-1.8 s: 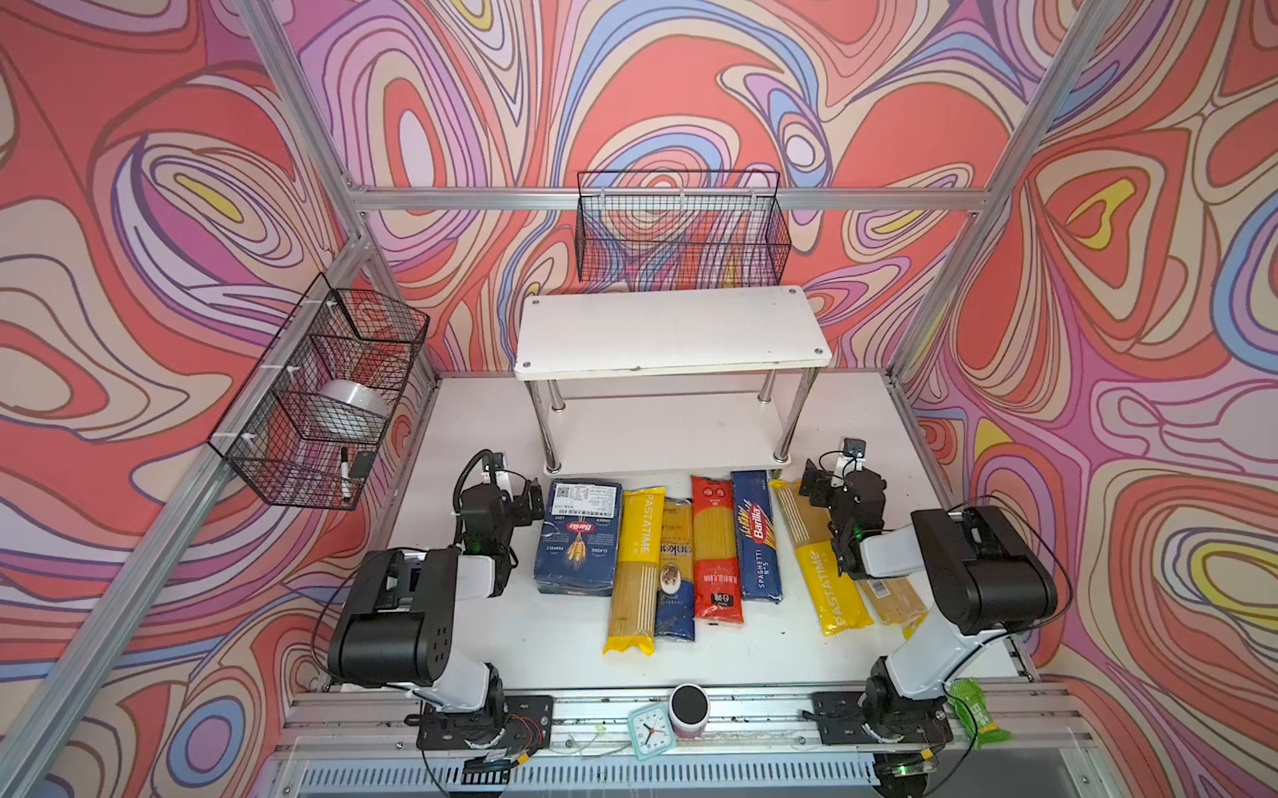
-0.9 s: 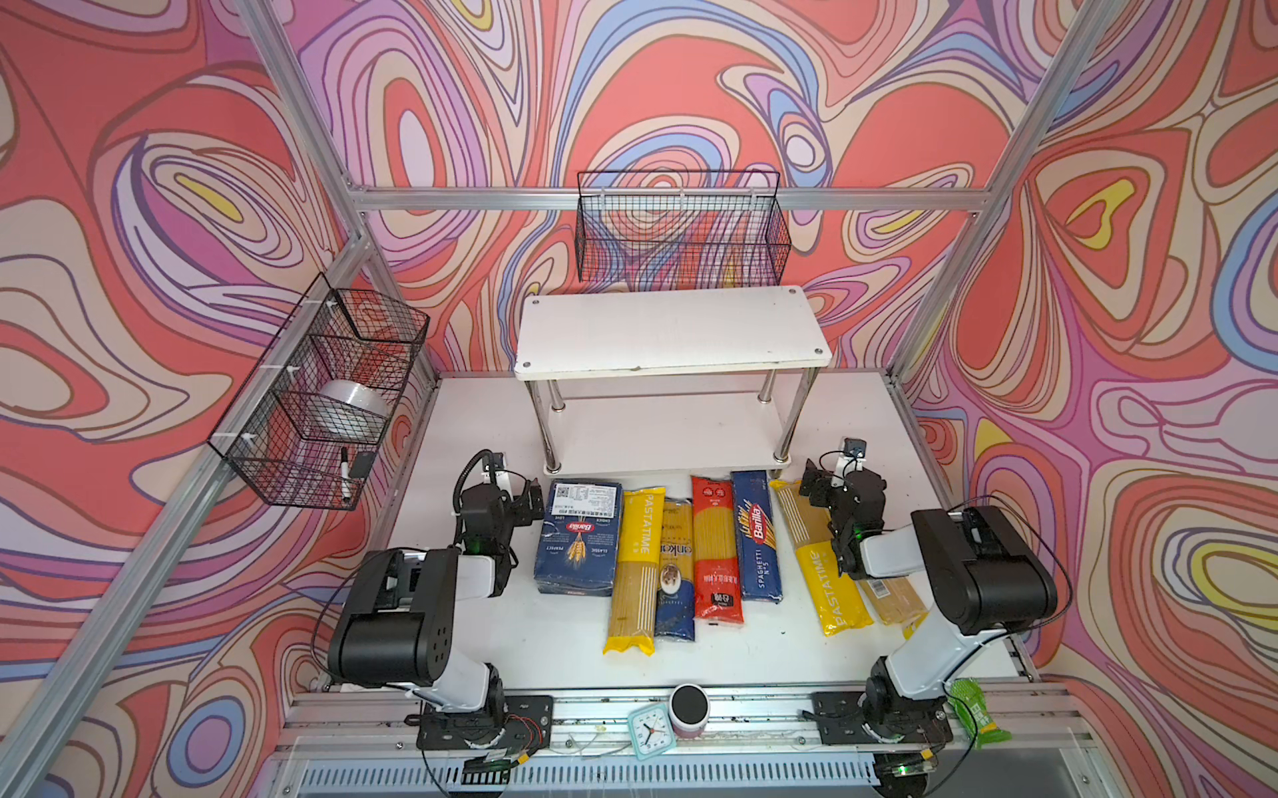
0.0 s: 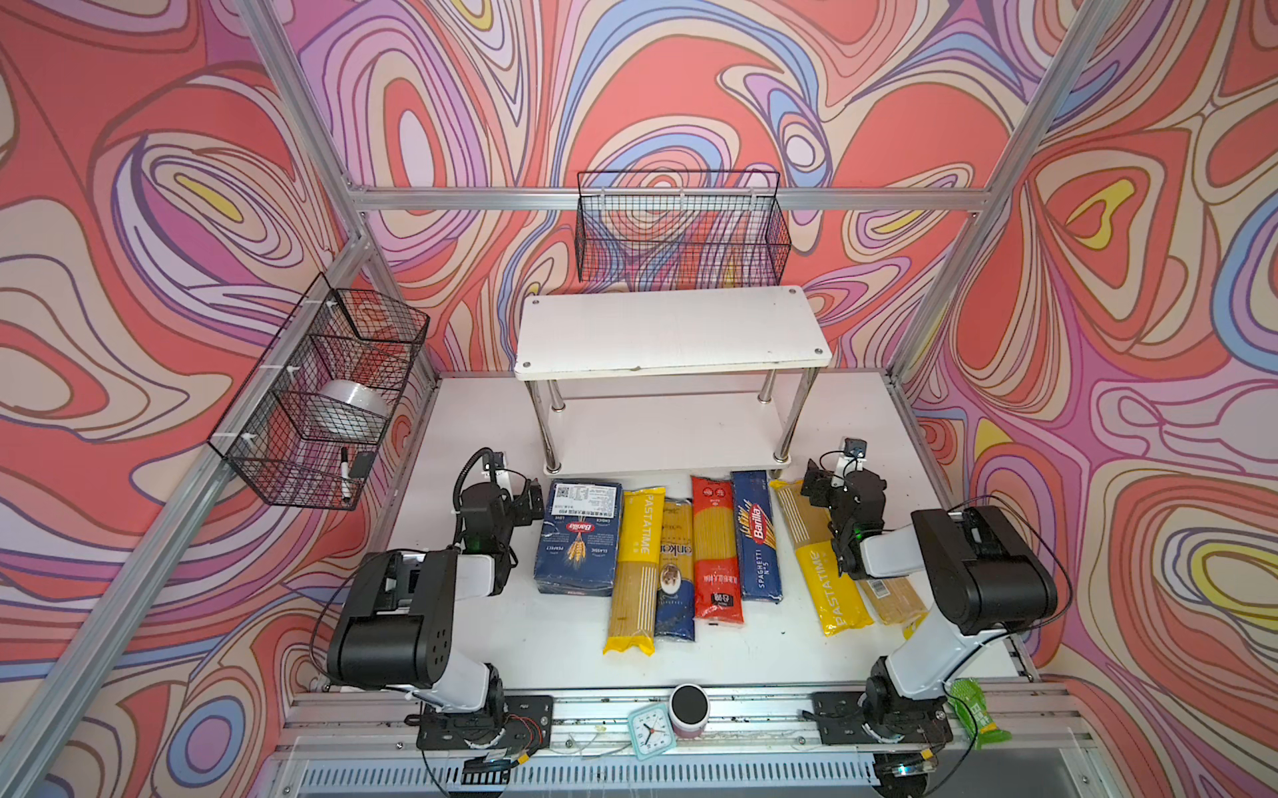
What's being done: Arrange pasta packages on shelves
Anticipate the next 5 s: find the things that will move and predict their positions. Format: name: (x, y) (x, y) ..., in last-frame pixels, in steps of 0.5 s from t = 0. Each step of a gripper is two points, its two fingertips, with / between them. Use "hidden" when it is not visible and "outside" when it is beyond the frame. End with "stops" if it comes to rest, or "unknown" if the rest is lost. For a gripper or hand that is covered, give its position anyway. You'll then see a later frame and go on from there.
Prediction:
robot's left gripper: (489, 483)/(537, 481) (496, 458)/(545, 457) (539, 467)/(586, 474) (545, 494)/(590, 506) stops
robot's right gripper: (810, 462)/(852, 466) (811, 408)/(848, 413) (752, 486)/(789, 486) (760, 516)/(798, 518) (747, 539)/(789, 541) (741, 545)/(784, 546) (736, 544)/(779, 544) (742, 547)/(785, 548) (740, 555)/(780, 555) (750, 555)/(778, 557) (753, 556)/(773, 557)

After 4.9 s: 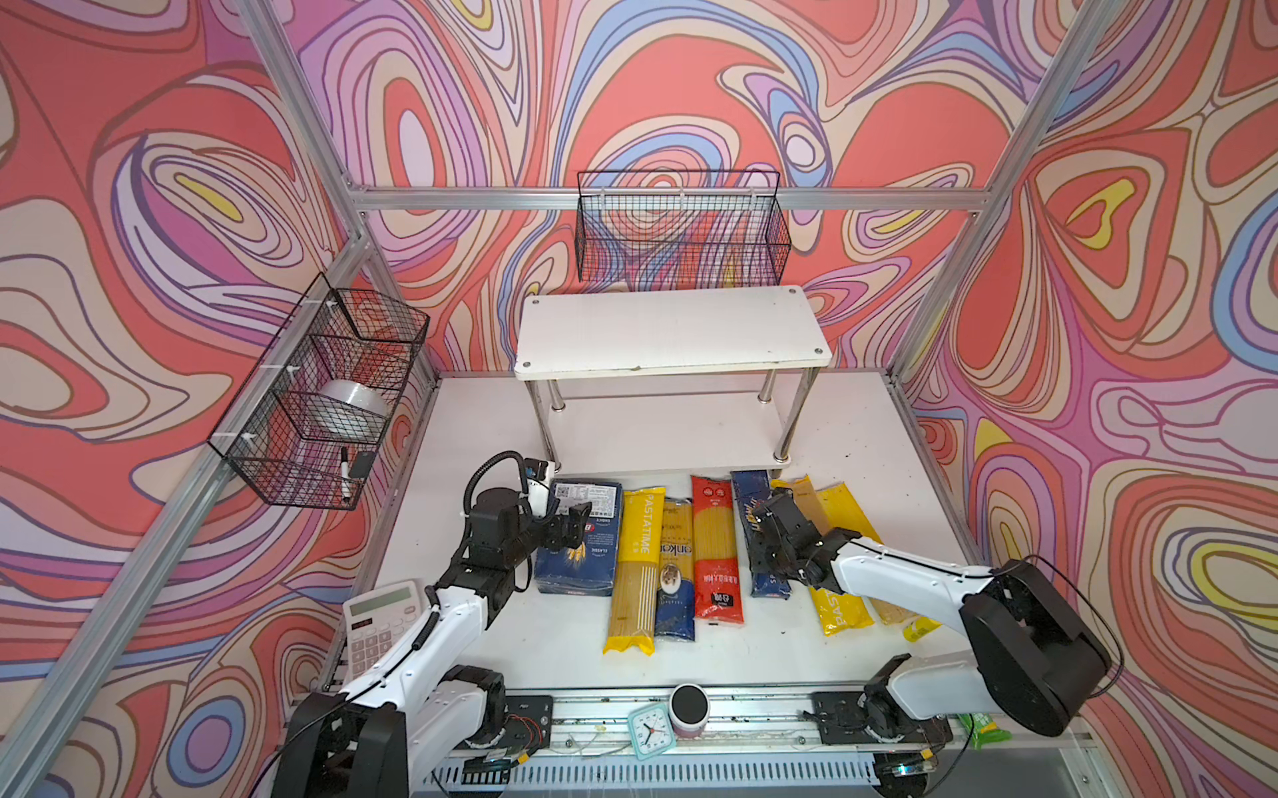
blue Barilla spaghetti box: (761, 533) (765, 543) (767, 548) (759, 533) (749, 508) (744, 486) (750, 462) (759, 430) (772, 377) (785, 331) (788, 329)
robot's right gripper: (752, 552)/(772, 554) (756, 562)/(775, 563) (763, 574)/(780, 575) (753, 553)/(768, 552) (748, 532)/(762, 528) (746, 514)/(759, 508) (747, 495)/(760, 489) (761, 461)/(776, 457) (776, 405)/(796, 400) (782, 358)/(801, 355) (787, 351)/(805, 349)

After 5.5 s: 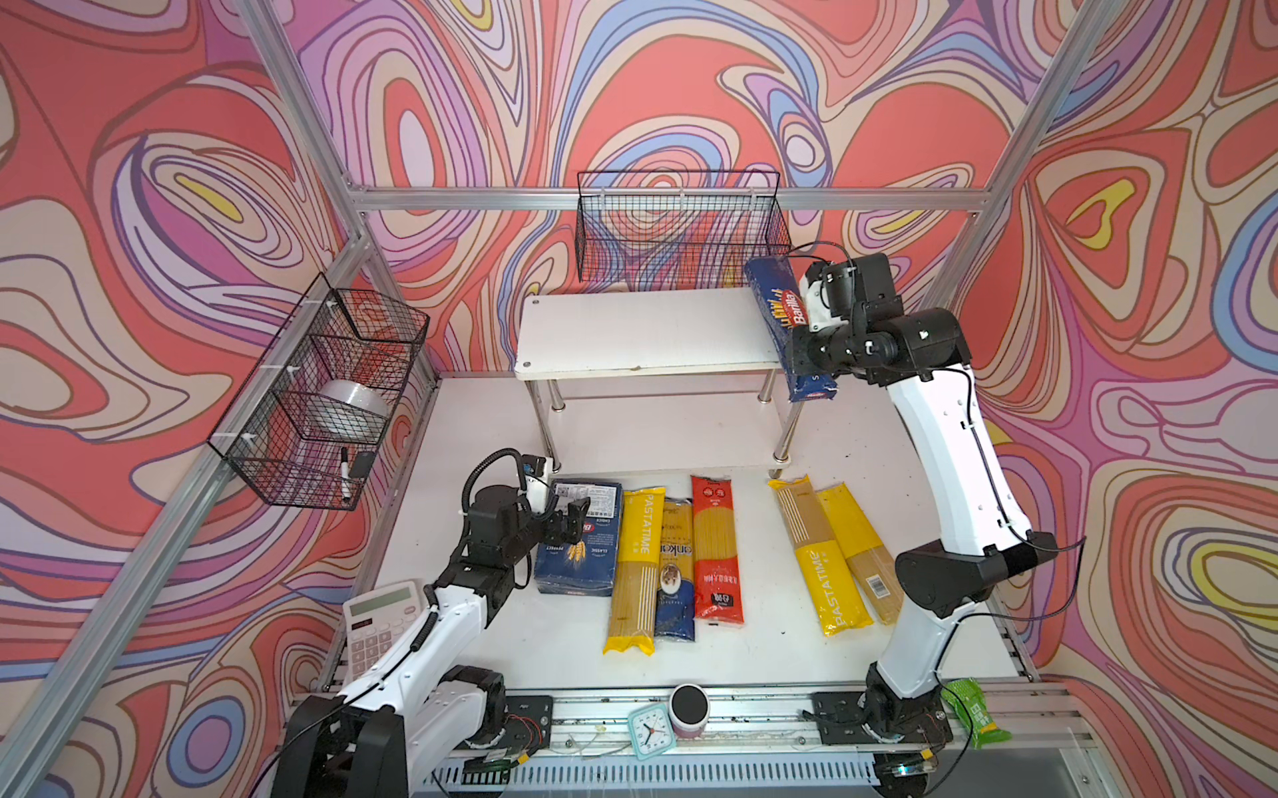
robot's right gripper: (788, 351)/(805, 349) (794, 356)/(812, 355) (785, 349)/(817, 349) (829, 356)/(869, 355) (841, 414)/(872, 415) (805, 479)/(834, 481) (773, 457)/(806, 454) (778, 430)/(810, 427) (774, 424)/(798, 421) (783, 422)/(790, 421) (788, 429)/(792, 429)

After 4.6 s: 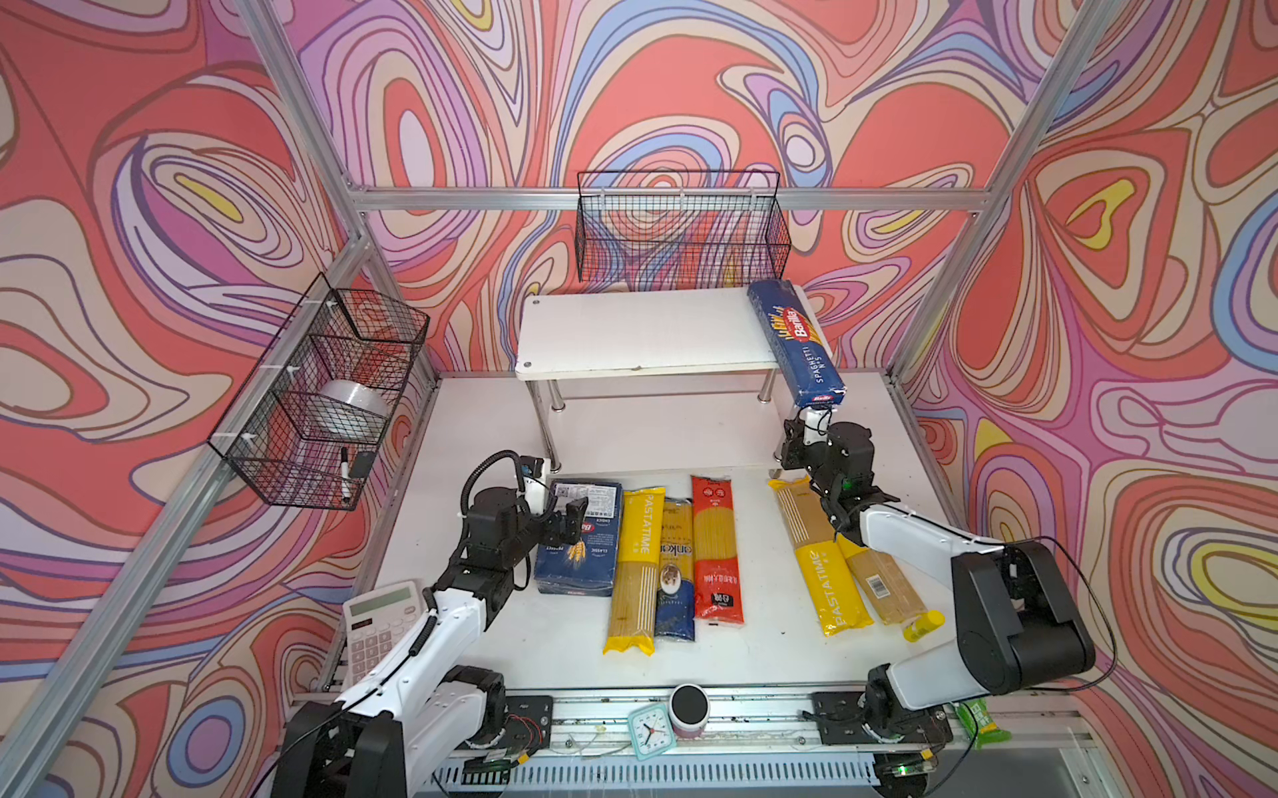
robot's right gripper: (786, 422)/(789, 422) (783, 433)/(797, 431) (781, 459)/(799, 457) (720, 537)/(736, 531) (764, 471)/(779, 467) (788, 440)/(809, 436) (783, 412)/(807, 410) (782, 405)/(809, 403) (772, 393)/(799, 391) (767, 388)/(796, 384) (743, 474)/(761, 462)

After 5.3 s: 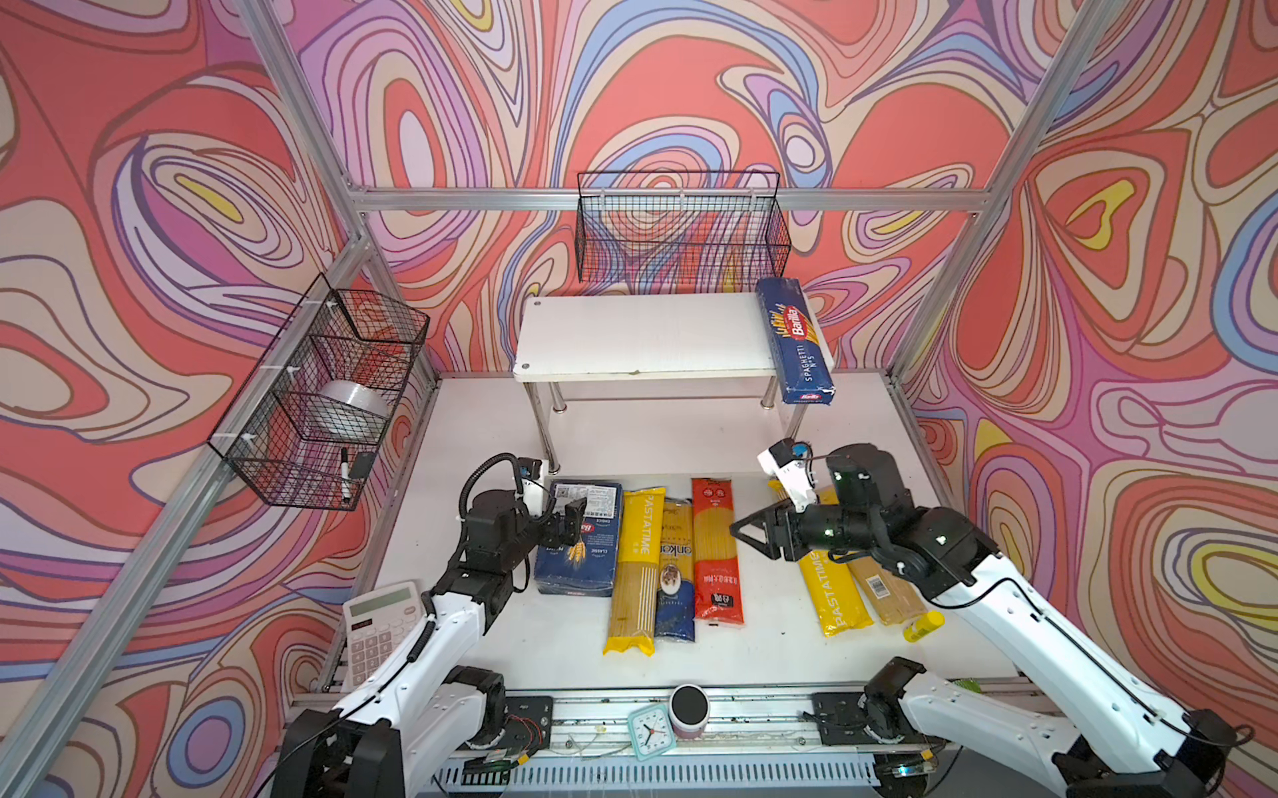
robot's left gripper: (538, 490)/(584, 501) (538, 490)/(585, 501) (555, 510)/(598, 521) (565, 515)/(606, 526) (561, 504)/(604, 513) (567, 509)/(609, 520) (579, 515)/(618, 530) (584, 516)/(621, 534) stops
robot's right gripper: (731, 529)/(748, 520) (751, 542)/(781, 543) (772, 535)/(814, 543) (795, 526)/(838, 539) (775, 519)/(813, 534) (785, 529)/(823, 546) (797, 544)/(839, 565) (781, 548)/(818, 568) (767, 558)/(807, 575) (773, 545)/(821, 556) (772, 552)/(820, 561)

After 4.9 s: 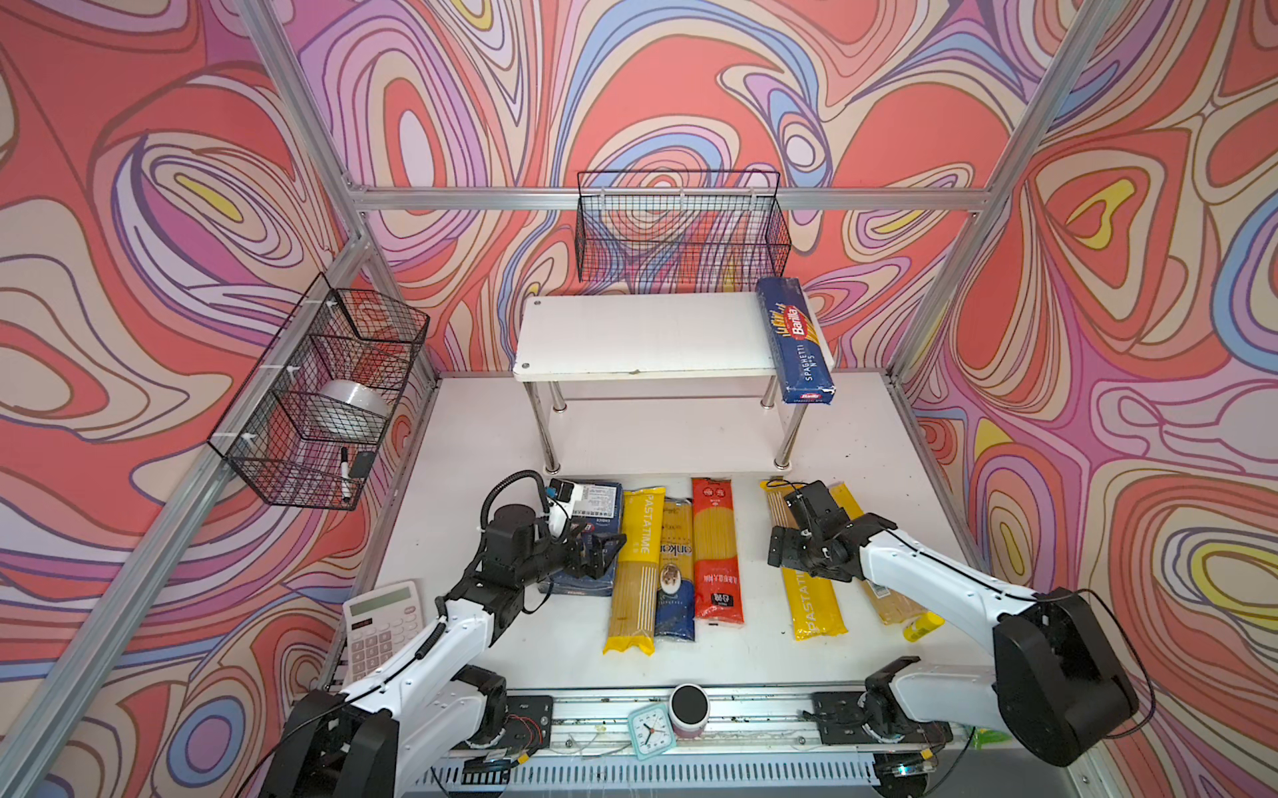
yellow Pastatime spaghetti bag: (803, 559) (803, 559) (803, 559) (803, 559) (800, 557) (799, 559) (794, 562) (789, 561) (773, 559) (750, 545) (735, 547)
robot's right gripper: (773, 552)/(821, 561) (771, 553)/(818, 561) (771, 549)/(818, 556) (775, 554)/(823, 559) (772, 552)/(813, 557) (779, 557)/(807, 562) (780, 558)/(797, 561) (782, 558)/(789, 559) (767, 554)/(773, 555) (742, 536)/(748, 536) (723, 536)/(729, 533)

